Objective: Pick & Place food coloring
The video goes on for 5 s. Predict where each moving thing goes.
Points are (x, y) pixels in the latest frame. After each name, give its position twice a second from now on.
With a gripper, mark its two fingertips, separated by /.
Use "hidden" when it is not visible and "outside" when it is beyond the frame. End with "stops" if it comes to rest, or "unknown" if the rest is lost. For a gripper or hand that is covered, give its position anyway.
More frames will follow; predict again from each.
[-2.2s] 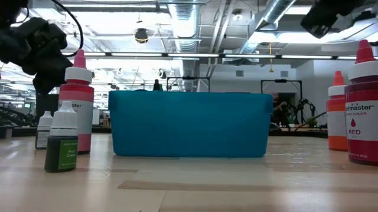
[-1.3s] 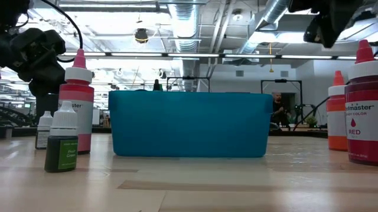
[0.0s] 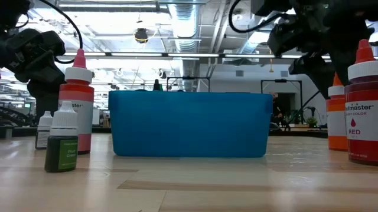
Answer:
orange food coloring bottle: (340, 115) (341, 115) (342, 115) (331, 86) (277, 29) (235, 12) (214, 29) (198, 48) (189, 70) (185, 94) (182, 108)
robot's left gripper: (76, 97)/(74, 90) (74, 98)/(72, 91) (74, 98)/(72, 92) (74, 98)/(72, 92) (74, 98)/(72, 92) (75, 97)/(72, 91) (81, 86)/(77, 80) (80, 69)/(72, 61) stops
robot's right gripper: (346, 91)/(328, 101) (339, 101)/(327, 105) (339, 101)/(329, 104) (340, 78)/(332, 83) (279, 12)/(272, 19) outside/(233, 2) (218, 16)/(216, 22) (202, 35)/(202, 40) (188, 56)/(188, 59) (182, 82)/(183, 83) (179, 96)/(181, 97)

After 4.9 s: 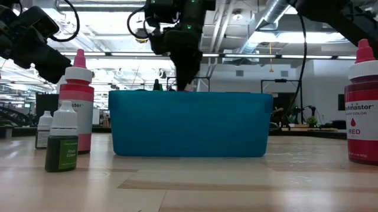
orange food coloring bottle: (182, 108) hidden hidden hidden (178, 114) stops
robot's right gripper: (179, 93)/(180, 94) (179, 104)/(180, 104) (176, 104)/(178, 104) (179, 101)/(181, 102) (203, 81)/(204, 85) (204, 60)/(203, 66) (199, 38)/(199, 44) (195, 65)/(194, 68) (224, 62)/(220, 63) (272, 16)/(262, 27) outside

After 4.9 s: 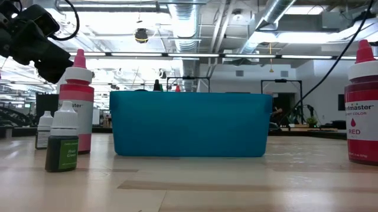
red food coloring bottle: (366, 109) (366, 109) (366, 109) (366, 109) (364, 108) (340, 82) (291, 25) (263, 1) (239, 2) (217, 11) (201, 29)
robot's right gripper: outside outside/(343, 42) outside/(338, 83) outside/(337, 90) (366, 87)/(345, 89) (338, 60)/(323, 63) outside outside outside outside (201, 16)/(202, 20)

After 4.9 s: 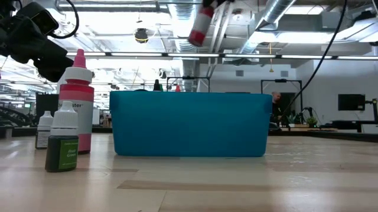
red food coloring bottle: (203, 22) (193, 55) (184, 81) (178, 87) (179, 103) (179, 108) hidden hidden hidden (179, 112) (179, 112)
robot's right gripper: (204, 7)/(205, 12) (192, 39)/(193, 43) (181, 64)/(182, 67) (177, 67)/(179, 69) (179, 92)/(180, 92) (179, 99)/(180, 99) (176, 102)/(178, 101) (175, 101)/(177, 102) (175, 101)/(177, 102) (177, 76)/(179, 78) (187, 39)/(187, 44)

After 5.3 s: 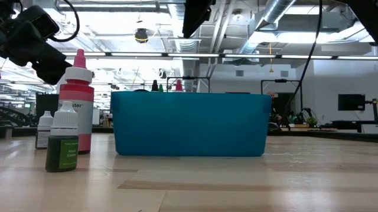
robot's left gripper: (75, 69)/(65, 59) (73, 73)/(63, 64) (72, 74)/(64, 63) (69, 73)/(59, 61) (73, 61)/(63, 48) (77, 48)/(67, 33) outside outside outside outside outside
robot's right gripper: (186, 34)/(186, 37) (192, 37)/(192, 39) (179, 27)/(179, 29) outside outside outside (269, 3)/(266, 8) (281, 5)/(278, 10) (301, 16)/(298, 20) (319, 17)/(315, 21) (314, 27)/(311, 31)

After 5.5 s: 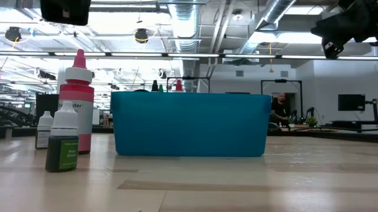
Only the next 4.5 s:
pink food coloring bottle: (76, 107) (76, 107) (76, 107) (76, 107) (76, 107) (80, 107) (81, 107) (81, 107) (83, 106) (86, 105)
robot's left gripper: (80, 14)/outside (77, 33)/(74, 8) (91, 43)/(92, 25) (89, 49)/(93, 33) (90, 53)/(97, 37) (82, 73)/(90, 59) (83, 76)/(90, 63) (85, 75)/(92, 63) (87, 71)/(89, 66) (88, 68)/(89, 66)

